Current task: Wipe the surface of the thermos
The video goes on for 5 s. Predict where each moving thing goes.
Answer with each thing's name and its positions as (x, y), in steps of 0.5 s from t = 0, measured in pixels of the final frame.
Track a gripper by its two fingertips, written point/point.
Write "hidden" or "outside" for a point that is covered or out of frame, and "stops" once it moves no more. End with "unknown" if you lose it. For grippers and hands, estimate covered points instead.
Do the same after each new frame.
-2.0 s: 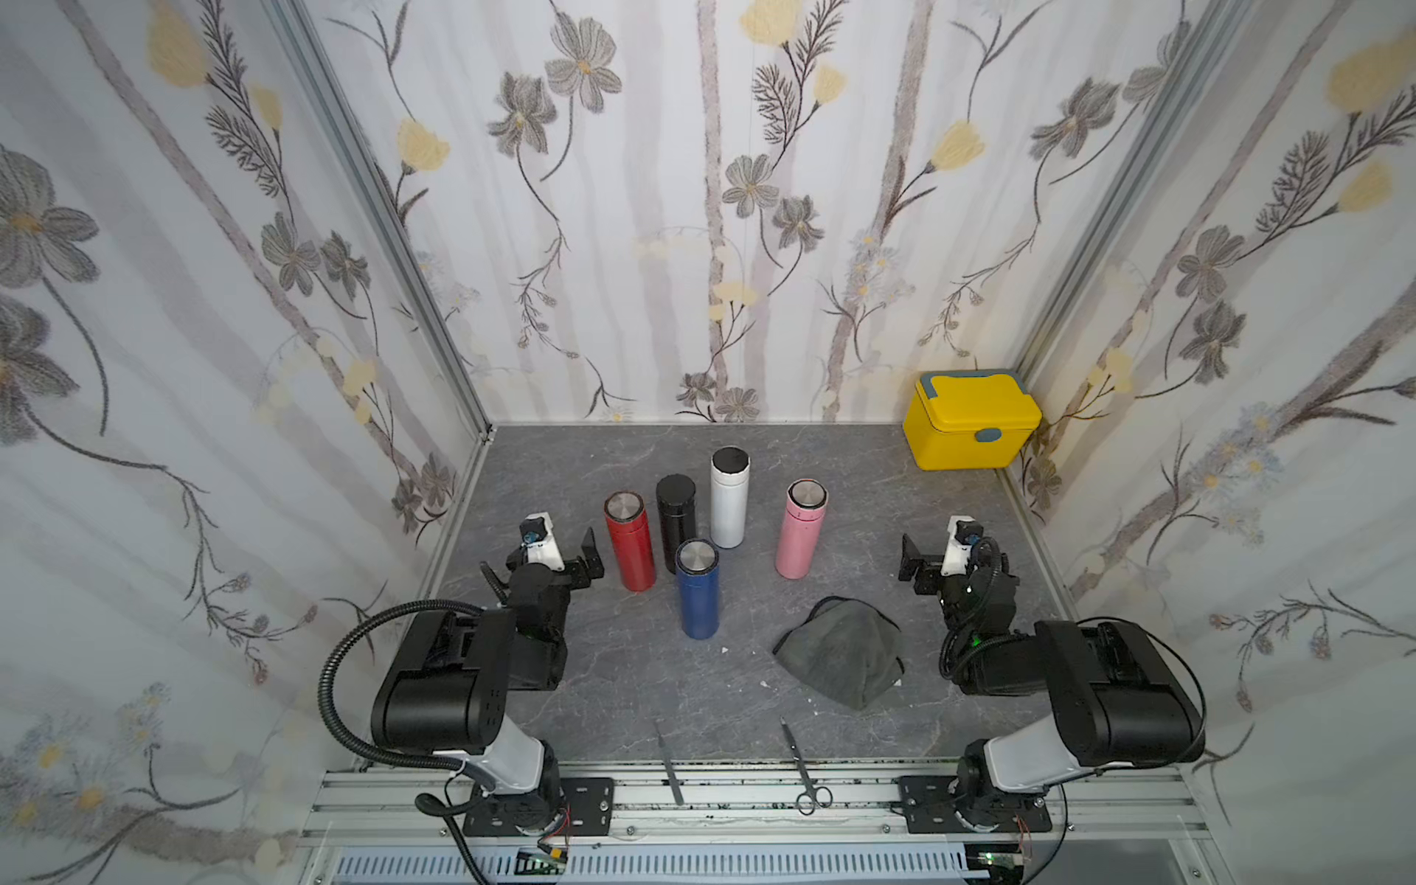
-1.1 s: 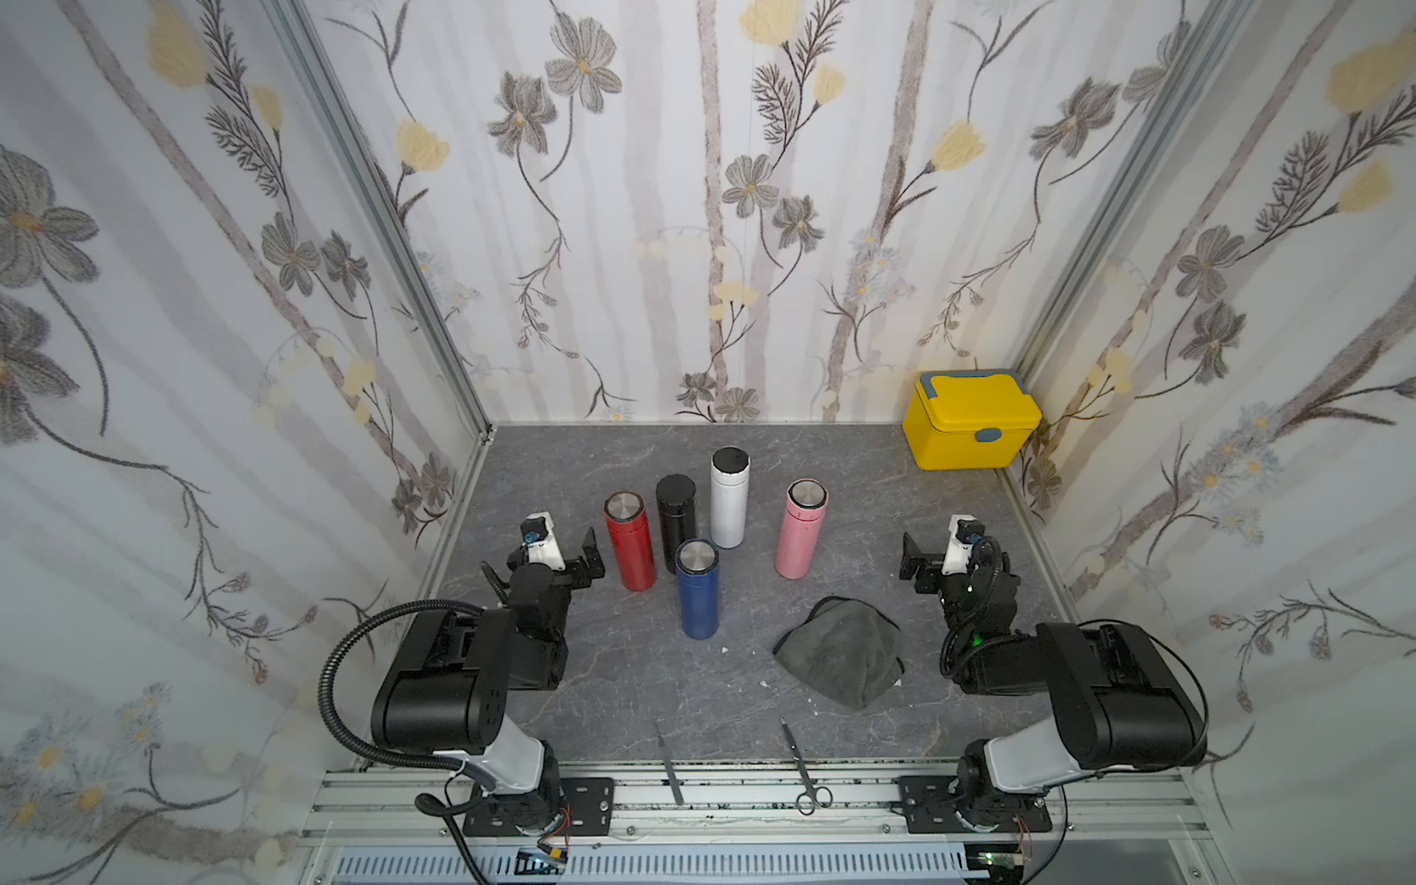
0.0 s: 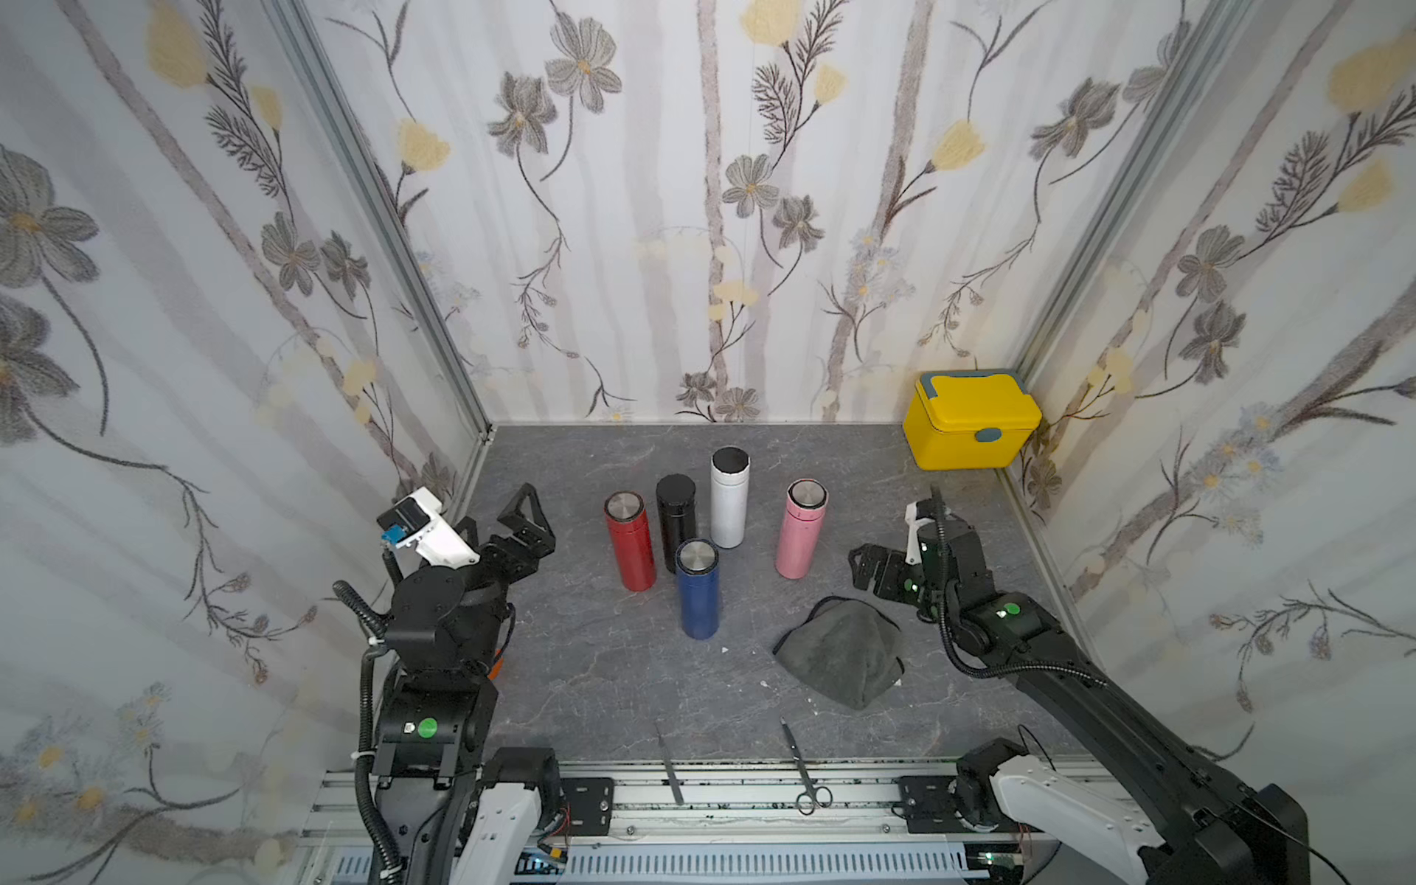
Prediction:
robot's left gripper: (480, 517)/(535, 487) (610, 518)/(643, 517) (616, 534)/(656, 538) (638, 537)/(689, 539) (663, 548)/(721, 556) (673, 554)/(731, 565) (673, 565)/(726, 575) (681, 560)/(725, 568) (685, 561)/(719, 568) stops
robot's right gripper: (852, 558)/(905, 570) (849, 600)/(898, 616) (843, 603)/(890, 618) (841, 606)/(889, 621) (843, 612)/(890, 627) (841, 614)/(887, 630) (842, 614)/(887, 630) (844, 616)/(886, 632) (840, 628)/(882, 643) (821, 648)/(875, 651) (843, 651)/(845, 651)

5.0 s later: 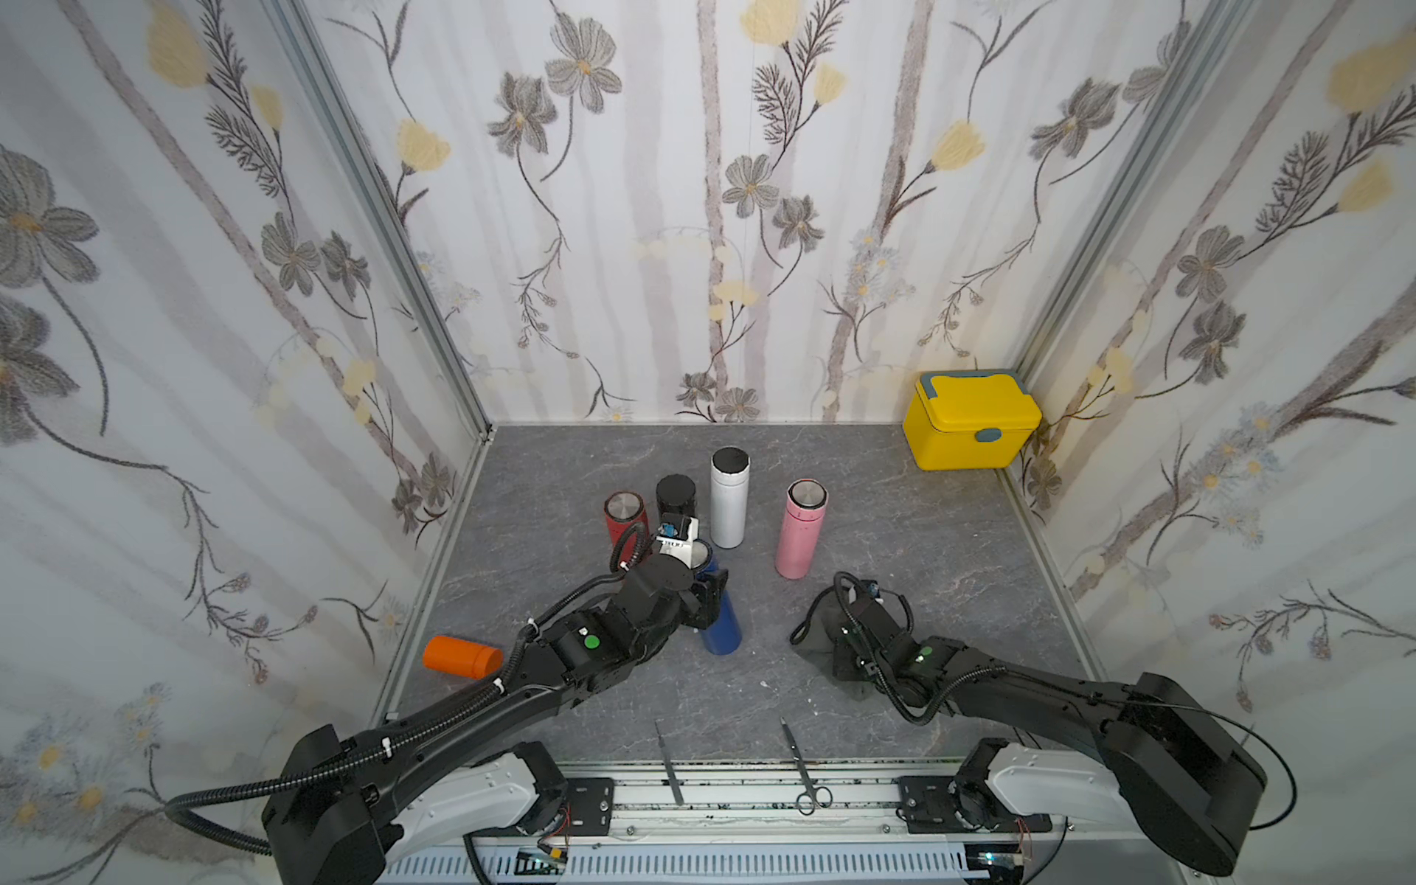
blue thermos: (710, 600) (718, 600) (720, 592) (722, 584) (723, 575) (723, 575) (728, 586) (737, 600) (747, 611) (751, 620) (756, 624)
grey cloth: (843, 642) (785, 626) (756, 623) (764, 645) (767, 653) (750, 597) (779, 631) (774, 617) (790, 634) (793, 600) (796, 559)
robot's left gripper: (690, 568)/(724, 575) (696, 572)/(729, 575) (688, 571)/(721, 571) (699, 563)/(732, 560) (698, 558)/(730, 553) (698, 562)/(731, 560) (708, 566)/(740, 576) (718, 576)/(747, 595) (737, 578)/(764, 599) (741, 583)/(767, 609) (741, 587)/(766, 615)
robot's right gripper: (843, 651)/(846, 651) (782, 632)/(787, 630) (730, 616)/(734, 614) (743, 636)/(748, 633) (747, 639)/(752, 638) (726, 605)/(731, 603) (776, 629)/(781, 629) (773, 620)/(777, 620) (783, 604)/(787, 604) (792, 626)/(796, 626) (774, 567)/(779, 565)

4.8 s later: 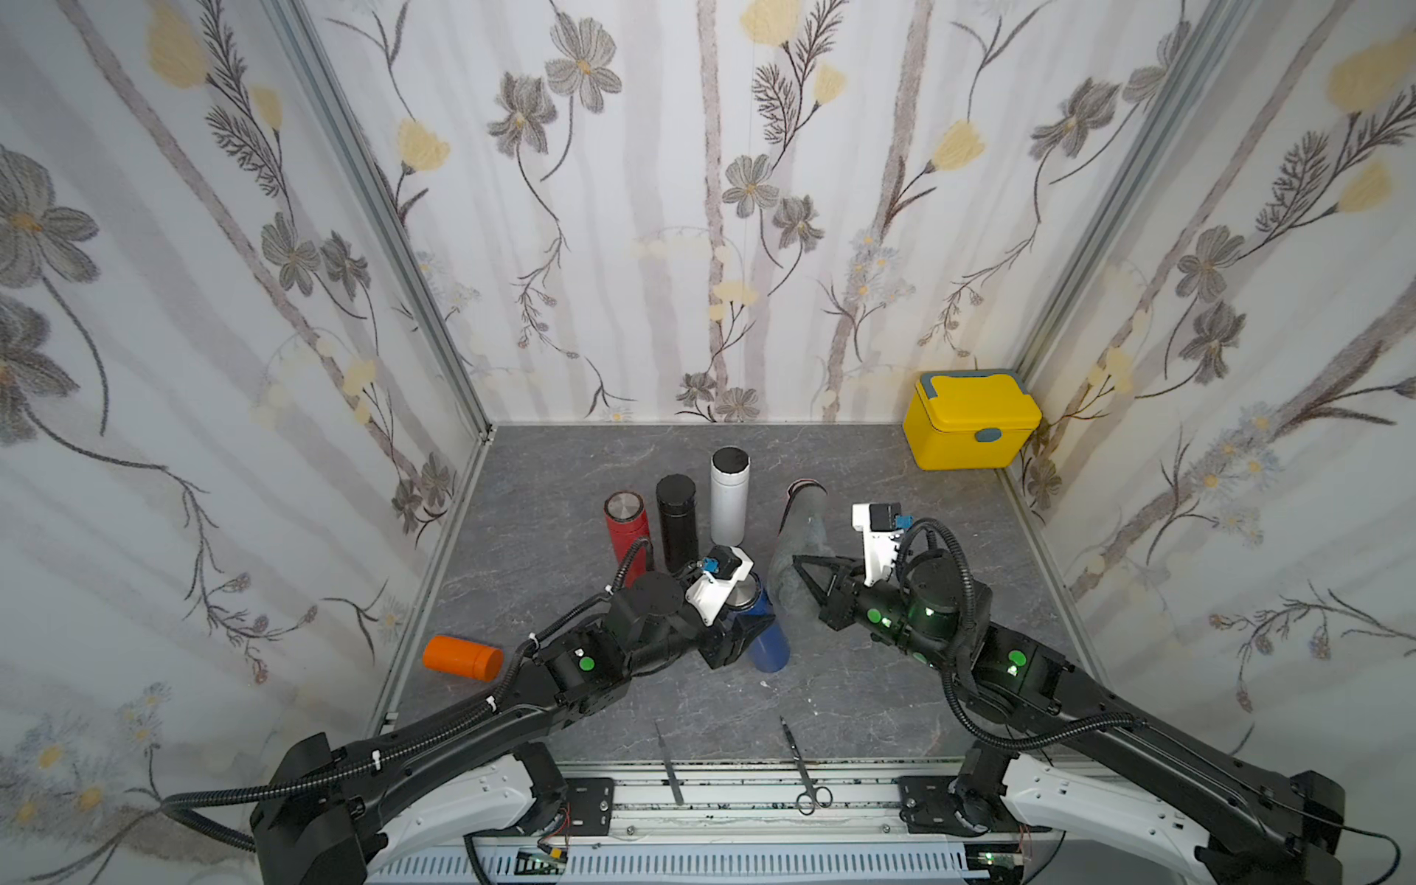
blue thermos: (757, 624) (755, 623) (753, 622) (750, 606) (743, 546) (753, 562) (769, 592) (780, 635) (774, 642) (771, 621) (776, 583)
grey cloth: (799, 558) (791, 561) (784, 565) (801, 633) (779, 613) (800, 617) (815, 594) (812, 569) (804, 592) (813, 601) (817, 619)
robot's left gripper: (745, 586)/(770, 615) (739, 589)/(764, 618) (747, 584)/(771, 613) (732, 569)/(761, 593) (726, 533)/(760, 534) (716, 547)/(751, 546) (734, 563)/(765, 582) (776, 598)/(795, 632) (766, 588)/(787, 621) (769, 580)/(792, 612) (761, 536)/(793, 558)
robot's right gripper: (794, 558)/(798, 556) (772, 614)/(776, 613) (781, 571)/(785, 570) (792, 638)/(796, 637) (762, 613)/(767, 611) (761, 604)/(766, 603) (832, 589)/(837, 589) (775, 551)/(776, 550) (797, 633)/(800, 633) (795, 581)/(798, 581) (807, 632)/(811, 631)

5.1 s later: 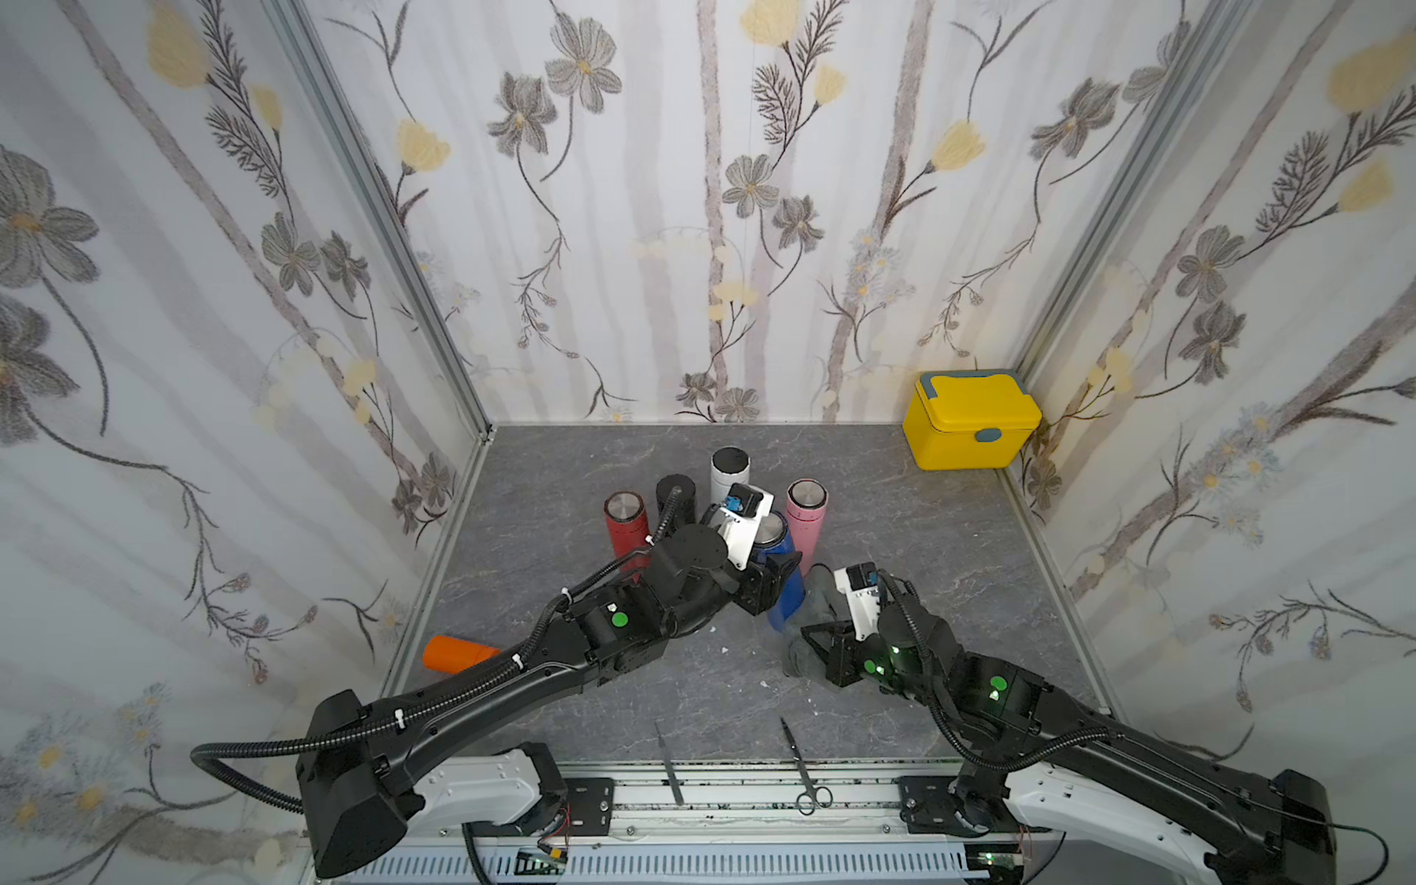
blue thermos: (779, 571) (761, 564) (748, 586) (732, 596) (726, 600) (730, 606) (728, 615) stops
grey cloth: (816, 626) (781, 595) (830, 626) (841, 602) (830, 575) (794, 555) (796, 555) (775, 555) (752, 550) (734, 547) (740, 563)
robot's left gripper: (762, 535)/(796, 554) (738, 540)/(775, 551) (728, 561)/(763, 575) (715, 576)/(749, 591) (717, 575)/(750, 591) (720, 582)/(752, 601) (709, 592)/(749, 616) (720, 586)/(753, 607) stops
robot's right gripper: (802, 630)/(807, 629) (764, 596)/(769, 595) (821, 621)/(826, 621) (844, 591)/(849, 591) (823, 575)/(828, 575) (792, 555)/(796, 554) (794, 561)/(797, 560) (780, 556)/(783, 556) (744, 568)/(748, 567) (741, 547)/(745, 546) (740, 568)/(745, 565)

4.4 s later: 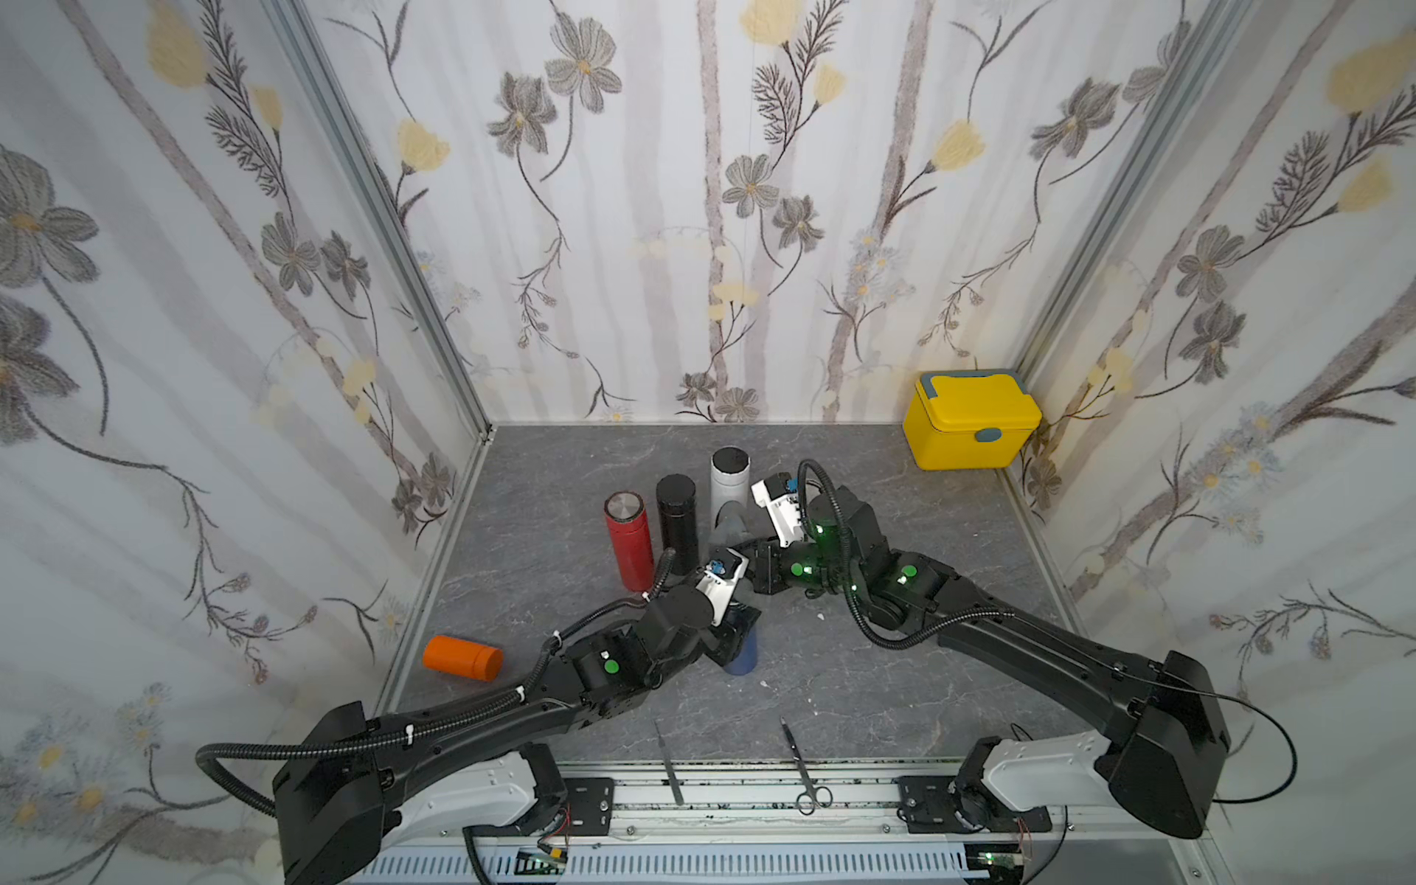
blue thermos: (737, 622) (736, 622) (735, 622) (735, 622) (731, 621) (731, 622) (733, 622) (735, 602) (719, 593) stops
grey cloth: (732, 544) (739, 560) (746, 575) (752, 591) (781, 554) (808, 547) (808, 559) (820, 610) (808, 608) (800, 604) (801, 588)
robot's left gripper: (727, 591)/(758, 612) (727, 593)/(757, 615) (722, 590)/(753, 609) (726, 591)/(756, 613) (723, 588)/(754, 609) (721, 584)/(763, 613) (729, 586)/(757, 605) (710, 562)/(744, 574) (679, 554)/(708, 559) (673, 550)/(700, 553) (670, 544)/(696, 545)
robot's right gripper: (727, 554)/(731, 553) (751, 565)/(756, 563) (726, 556)/(731, 554) (729, 584)/(733, 582) (779, 553)/(785, 552) (802, 550)/(807, 550) (802, 563)/(807, 562) (809, 610)/(813, 609) (793, 613)/(796, 612) (778, 621)/(782, 620) (809, 593)/(812, 591)

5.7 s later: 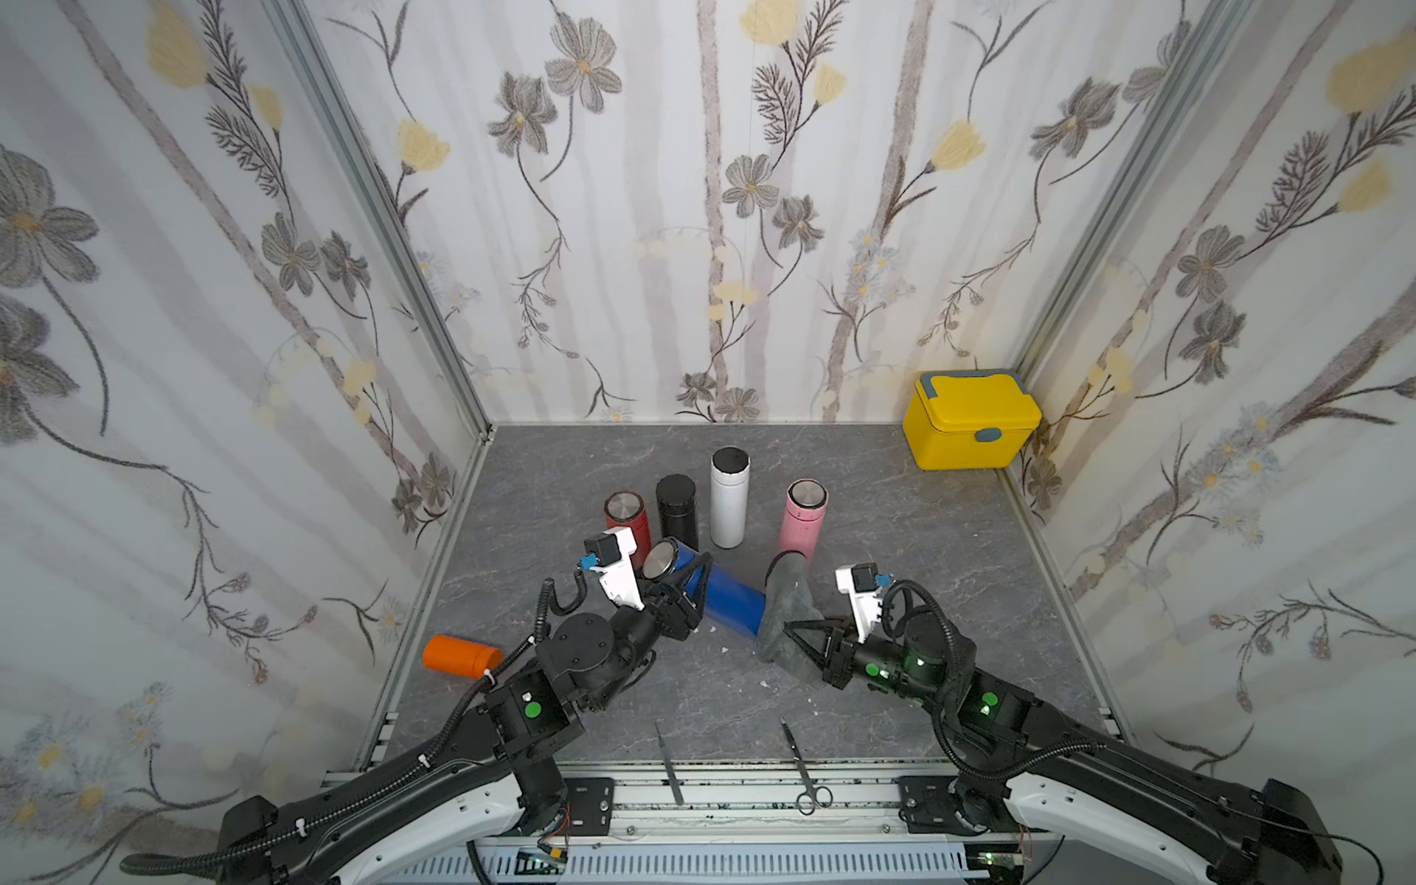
blue thermos: (721, 593) (723, 586) (716, 584) (720, 575) (684, 543) (631, 499) (578, 455) (573, 466) (575, 481) stops
grey cloth: (788, 617) (794, 624) (811, 600) (772, 597) (776, 589) (798, 576) (820, 564) stops
robot's left gripper: (678, 554)/(707, 557) (678, 546)/(705, 549) (669, 544)/(694, 545) (686, 540)/(713, 541) (633, 486)/(665, 484) (537, 385)/(578, 369) (523, 401)/(559, 388) (535, 435)/(568, 425) (539, 446)/(570, 437) (529, 433)/(583, 418) (555, 428)/(614, 409)
robot's right gripper: (786, 627)/(789, 625) (790, 630)/(794, 629) (807, 609)/(811, 606) (754, 610)/(757, 606) (792, 606)/(796, 603) (811, 579)/(816, 578) (815, 567)/(819, 567) stops

